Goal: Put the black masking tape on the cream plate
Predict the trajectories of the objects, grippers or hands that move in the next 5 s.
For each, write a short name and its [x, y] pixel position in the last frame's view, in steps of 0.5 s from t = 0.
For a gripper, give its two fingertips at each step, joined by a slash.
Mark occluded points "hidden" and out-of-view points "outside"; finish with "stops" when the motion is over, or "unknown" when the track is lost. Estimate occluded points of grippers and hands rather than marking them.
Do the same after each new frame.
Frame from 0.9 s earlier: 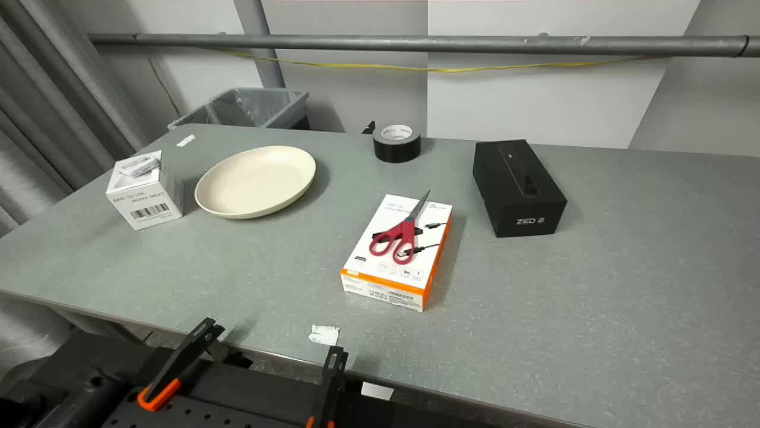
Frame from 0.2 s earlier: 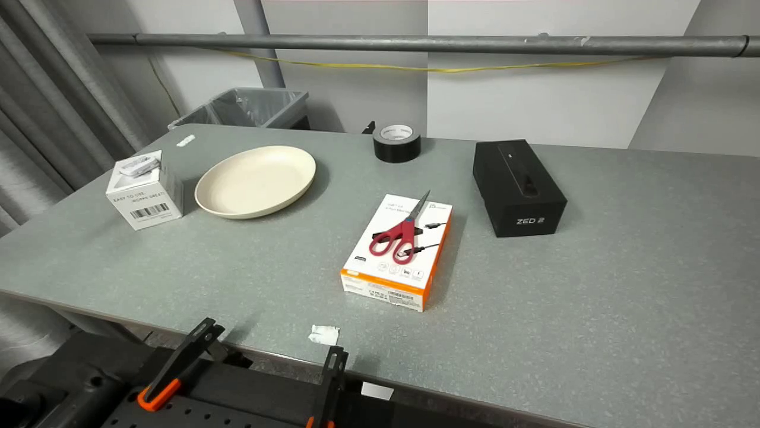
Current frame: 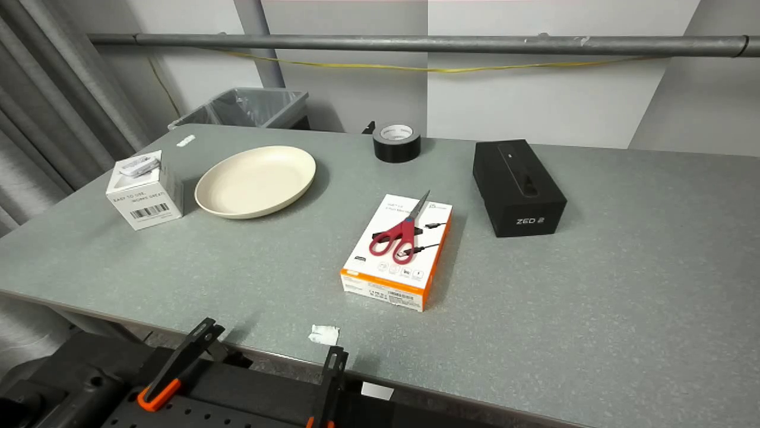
black tape roll: [397, 143] [397, 143] [397, 143] [397, 143] [397, 143] [397, 143] [397, 143] [390, 126] [376, 102] [323, 107] [282, 135]
robot gripper: outside outside [336, 52]/[384, 52] [336, 67]/[380, 68] [343, 109]/[379, 111] [355, 128]/[387, 129] [366, 138]/[390, 136] [365, 121]/[381, 120] [353, 96]/[362, 96] [298, 105]/[308, 104] [255, 141]/[266, 136]

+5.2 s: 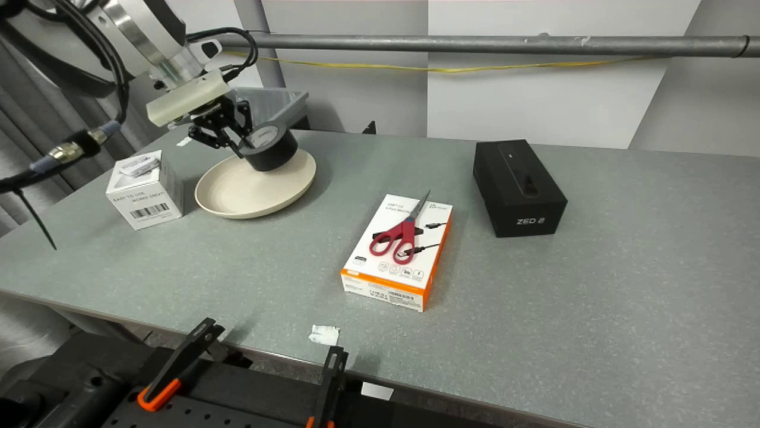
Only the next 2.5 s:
black tape roll: [268, 146] [237, 175] [234, 169] [246, 163] [262, 165] [265, 172]
robot gripper: [241, 157]/[252, 150] [205, 188]/[217, 179] [201, 181]/[214, 170] [214, 175]/[227, 164] [234, 176]/[246, 166] [224, 169]/[259, 153]

